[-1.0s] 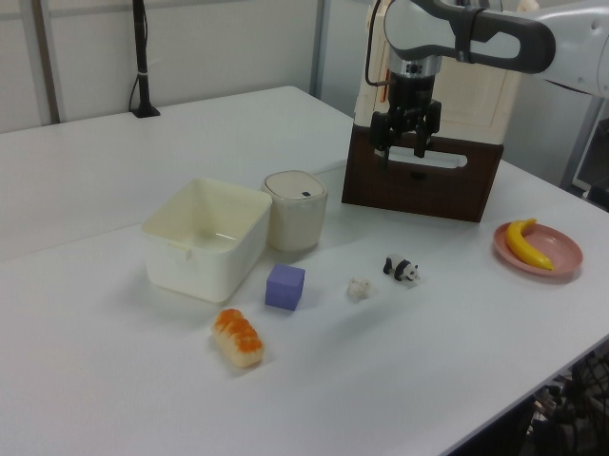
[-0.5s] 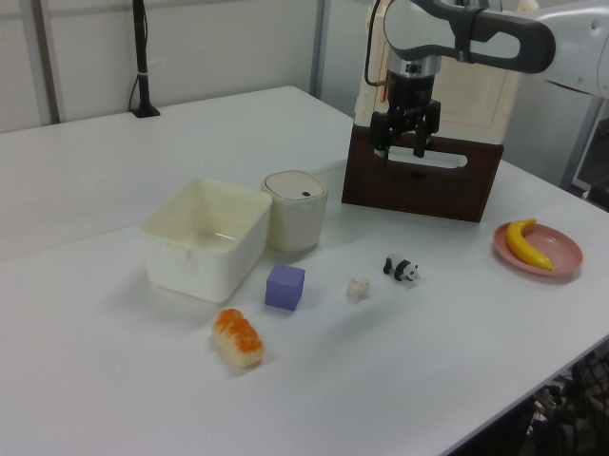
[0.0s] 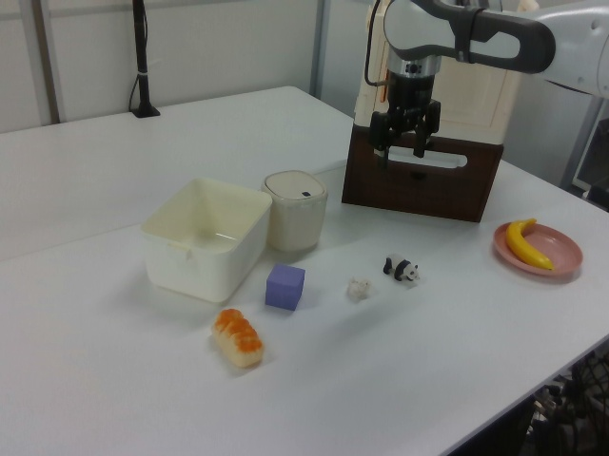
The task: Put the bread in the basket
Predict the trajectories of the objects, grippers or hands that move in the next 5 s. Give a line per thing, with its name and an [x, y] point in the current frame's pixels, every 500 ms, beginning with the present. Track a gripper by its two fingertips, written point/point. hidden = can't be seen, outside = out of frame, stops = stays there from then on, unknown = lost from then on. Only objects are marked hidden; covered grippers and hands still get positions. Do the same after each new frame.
orange-topped bread roll: [238, 338] [238, 338] [238, 338] [238, 338] [238, 338] [238, 338] [238, 338] [239, 333] [240, 287] [251, 211] [247, 205]
gripper: [418, 157]/[384, 167] [412, 163]/[379, 174] [391, 188]/[359, 201] [386, 197]/[360, 212] [358, 216]/[331, 230] [306, 257]/[272, 274] [265, 317]/[227, 339] [253, 342]/[229, 356] [242, 293]/[230, 300] [257, 217]/[242, 221] [261, 203]/[239, 202]

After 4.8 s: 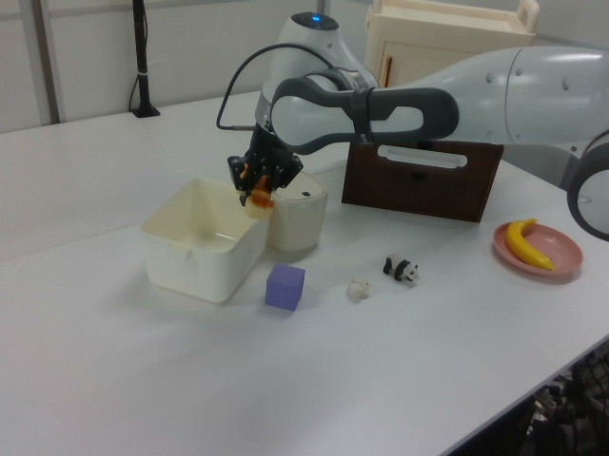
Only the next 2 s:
orange-topped bread roll: [255, 194] [235, 222] [193, 239] stops
gripper: [262, 203]/[245, 204] [272, 202]/[229, 198] [293, 201]/[249, 204] [360, 181]/[325, 193] [382, 170]/[348, 181]

